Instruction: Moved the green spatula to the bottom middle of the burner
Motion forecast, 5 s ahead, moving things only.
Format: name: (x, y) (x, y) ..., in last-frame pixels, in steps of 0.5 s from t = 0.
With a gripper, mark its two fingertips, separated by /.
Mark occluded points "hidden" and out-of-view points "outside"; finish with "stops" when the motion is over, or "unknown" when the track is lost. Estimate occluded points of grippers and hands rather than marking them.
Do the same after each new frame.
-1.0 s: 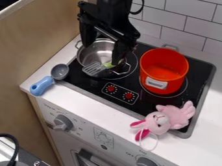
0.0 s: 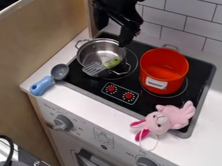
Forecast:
green-handled grey spatula: (101, 67) (101, 67) (101, 67) (101, 67) (100, 66) (99, 65) (100, 66) (102, 68) (105, 69) (107, 71) (107, 58)
silver pot: (102, 58) (102, 58) (102, 58) (102, 58) (102, 58) (102, 59) (102, 61) (105, 62) (109, 63) (112, 64) (113, 64)
black robot gripper: (99, 30)/(122, 47) (93, 39)/(114, 56) (93, 43)/(114, 60) (93, 46)/(114, 63) (90, 52)/(110, 67) (89, 56)/(110, 68) (93, 59)/(114, 69) (97, 62)/(115, 71) (102, 66)/(115, 72) (106, 70)/(116, 74) (106, 62)/(115, 66)

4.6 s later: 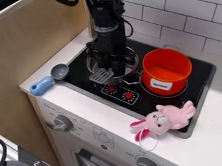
green-handled grey spatula: (108, 71) (106, 54) (106, 50) (109, 66) (108, 88) (107, 95) (106, 103) (105, 110) (102, 115) stops
black robot gripper: (107, 71)/(116, 74) (106, 60)/(115, 63) (106, 60)/(115, 64) (108, 77)/(117, 81) (106, 95)/(117, 99) (105, 98)/(118, 103) (104, 102)/(118, 107) (98, 98)/(119, 105) (89, 89)/(119, 101) (99, 65)/(130, 76) (108, 41)/(140, 52)

